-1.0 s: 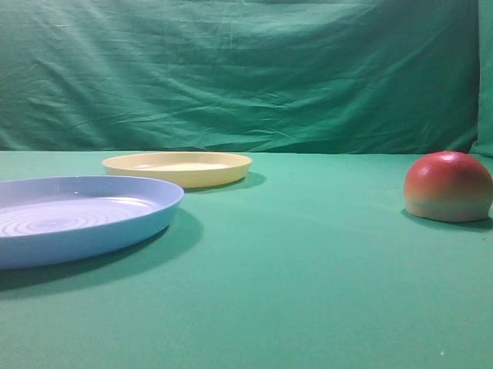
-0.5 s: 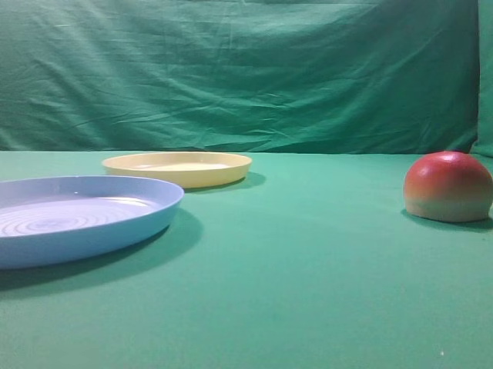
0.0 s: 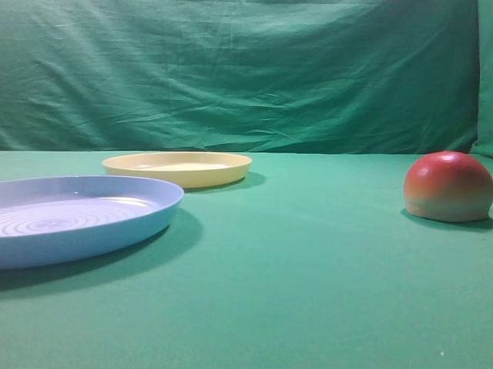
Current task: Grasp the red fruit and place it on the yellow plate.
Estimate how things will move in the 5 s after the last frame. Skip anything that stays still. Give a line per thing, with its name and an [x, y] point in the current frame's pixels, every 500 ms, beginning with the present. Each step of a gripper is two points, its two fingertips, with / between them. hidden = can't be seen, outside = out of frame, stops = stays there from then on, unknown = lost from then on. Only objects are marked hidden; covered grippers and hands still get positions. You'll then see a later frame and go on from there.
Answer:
red fruit: [448, 187] [448, 187] [448, 187] [448, 187] [448, 187] [448, 187] [448, 187] [448, 187] [417, 143] [248, 46] [181, 105]
black robot gripper: outside outside outside outside outside outside [437, 129]/[489, 123] [414, 201]/[483, 191] [394, 168]/[443, 159] [230, 62]/[266, 54] [155, 122]/[199, 114]

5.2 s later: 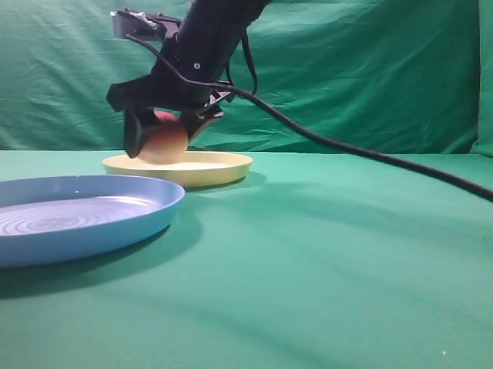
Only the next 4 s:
red fruit: [161, 138] [153, 155] stops
black robot gripper: [132, 156]/[180, 148] [144, 92]/[198, 85] outside outside outside outside outside outside outside

